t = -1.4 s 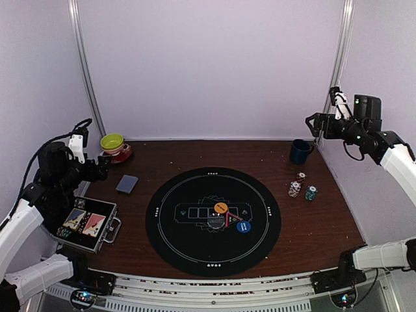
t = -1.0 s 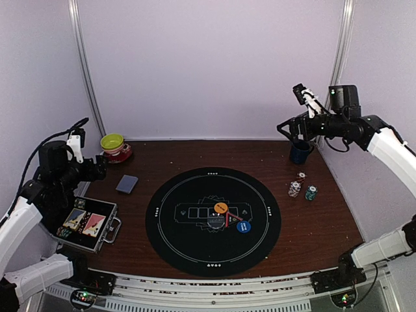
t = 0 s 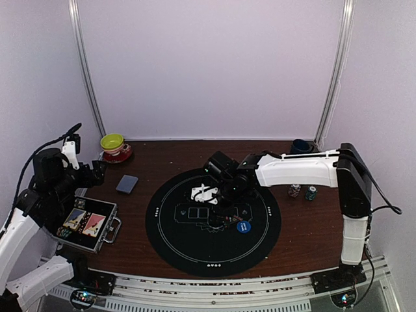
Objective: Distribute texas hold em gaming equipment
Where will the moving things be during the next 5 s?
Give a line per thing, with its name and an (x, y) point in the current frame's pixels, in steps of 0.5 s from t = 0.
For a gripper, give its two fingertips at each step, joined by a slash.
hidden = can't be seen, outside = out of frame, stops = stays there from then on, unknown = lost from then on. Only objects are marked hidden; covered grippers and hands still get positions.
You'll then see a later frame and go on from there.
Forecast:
clear dealer button: (216, 221) (216, 222) (216, 222) (216, 223) (214, 214) (212, 174) stops
right gripper: (211, 220)/(222, 224) (211, 222)/(221, 226) (211, 224)/(221, 228) (211, 226)/(220, 229) (209, 216)/(218, 220) (207, 175)/(216, 181) (209, 173)/(218, 180) (206, 172)/(216, 180) (209, 175)/(219, 183) (218, 182)/(231, 190) (231, 201)/(245, 207)

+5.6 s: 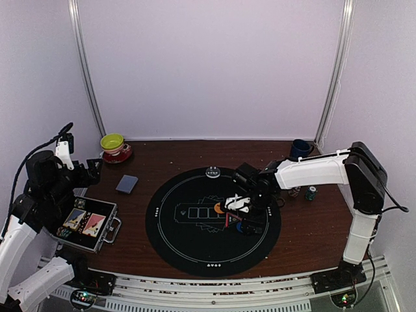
blue small blind button: (244, 227) (244, 227) (244, 227) (246, 224) (248, 221) (256, 213) (267, 209) (272, 211) stops
right gripper: (242, 230)/(256, 232) (242, 231)/(254, 233) (242, 231)/(251, 233) (244, 228)/(253, 229) (247, 224)/(256, 225) (254, 215)/(263, 216) (263, 210)/(272, 213) (268, 212)/(277, 214) (261, 210)/(274, 213) (219, 186)/(232, 191) (214, 202)/(226, 208)

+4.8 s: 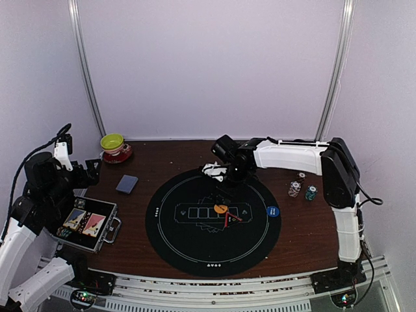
orange big blind button: (221, 208) (221, 208) (221, 208) (216, 211) (200, 206) (171, 202) (156, 209) (152, 212) stops
right gripper: (213, 198)/(226, 203) (215, 207)/(227, 213) (215, 209)/(225, 215) (211, 211)/(222, 216) (196, 206)/(206, 211) (168, 202)/(177, 208) (154, 210)/(162, 216) (150, 213)/(159, 219) (152, 215)/(165, 222) (191, 205)/(205, 212) (227, 196)/(241, 203)

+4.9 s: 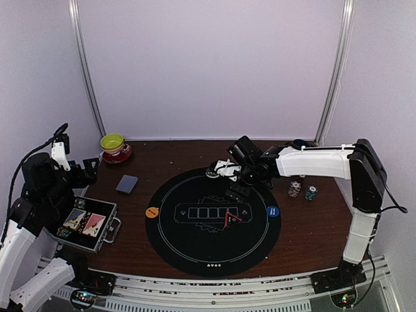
red-edged triangular all-in marker: (231, 219) (231, 219) (230, 226) (225, 243) (221, 245) stops
right gripper: (227, 194)/(241, 201) (228, 204)/(242, 210) (229, 217)/(243, 221) (228, 233)/(243, 234) (232, 239)/(247, 239) (258, 204)/(270, 208) (281, 174)/(290, 182) (283, 178)/(292, 185) (285, 182)/(294, 189) (289, 184)/(297, 190) (289, 185)/(298, 190)

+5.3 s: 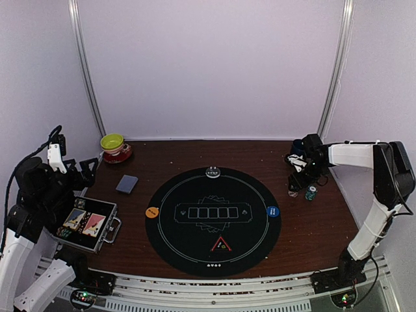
small stack of white patterned poker chips: (295, 187) (295, 187) (295, 184) (294, 179) (267, 193) (267, 196) (270, 198) stops
right gripper: (290, 185)/(298, 190) (291, 185)/(297, 190) (291, 183)/(297, 187) (290, 178)/(296, 183) (263, 191)/(271, 197) (263, 194)/(270, 199) (267, 196)/(274, 202) (267, 198)/(275, 204) (267, 197)/(276, 204) (270, 192)/(279, 199) (292, 174)/(301, 181)

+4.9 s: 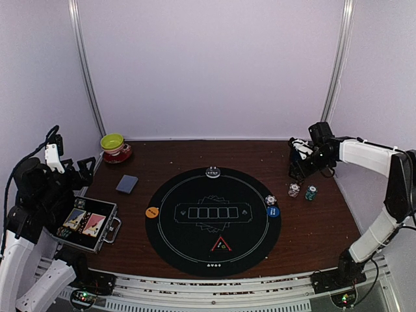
small stack of green poker chips: (312, 190) (312, 190) (312, 190) (312, 190) (312, 190) (312, 190) (312, 189) (312, 186) (312, 183) (262, 177) (200, 185)
right gripper: (291, 174)/(300, 181) (303, 176)/(312, 183) (304, 180)/(313, 188) (305, 185)/(314, 192) (306, 186)/(314, 193) (307, 187)/(314, 193) (308, 187)/(314, 192) (308, 184)/(315, 189) (308, 181)/(315, 186) (257, 176)/(265, 182) (195, 184)/(204, 189)

